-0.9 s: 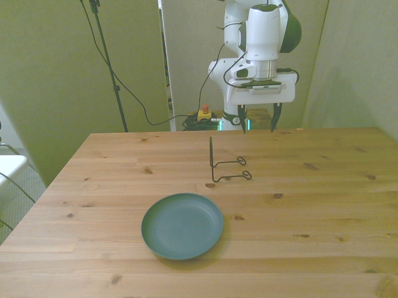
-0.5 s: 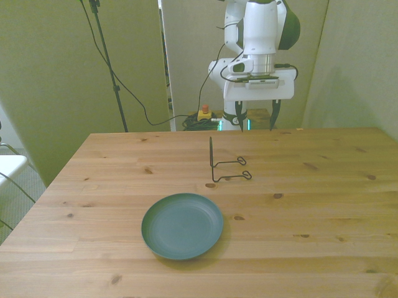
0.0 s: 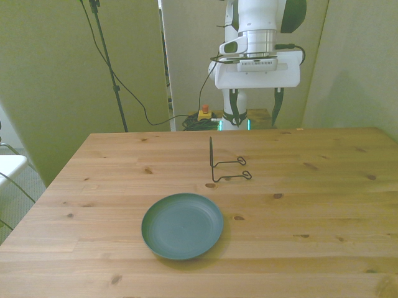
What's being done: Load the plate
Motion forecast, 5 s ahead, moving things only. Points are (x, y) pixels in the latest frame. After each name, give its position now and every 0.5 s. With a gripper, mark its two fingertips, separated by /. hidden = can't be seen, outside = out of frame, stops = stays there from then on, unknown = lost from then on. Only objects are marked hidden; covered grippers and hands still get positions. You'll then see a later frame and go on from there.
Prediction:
teal plate: (182, 227) (182, 227) (182, 227) (182, 227) (182, 227) (182, 227) (182, 227) (184, 227) (187, 228) (190, 228) (197, 223)
robot gripper: (238, 127)/(272, 126) (187, 129)/(222, 132) (136, 144)/(168, 151) (120, 160)/(148, 167) (107, 190)/(136, 191) (126, 214)/(156, 213) (137, 218)/(166, 218) (146, 221)/(171, 221) (151, 222)/(168, 222) (155, 223)/(165, 224) (160, 214)/(166, 215)

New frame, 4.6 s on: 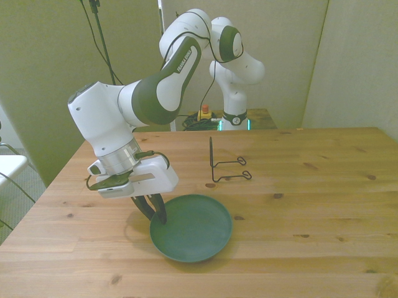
teal plate: (191, 228) (198, 222) (205, 215) (230, 157) (255, 99) (246, 119) (226, 130) (225, 143) (225, 146) stops
robot gripper: (156, 223)/(164, 224) (161, 212)/(167, 213) (165, 200)/(169, 201) (192, 142)/(195, 142) (218, 85)/(221, 84) (219, 96)/(223, 94) (208, 102)/(211, 101) (209, 115)/(212, 115) (209, 117)/(213, 119) (208, 116)/(213, 121) (207, 115)/(213, 122)

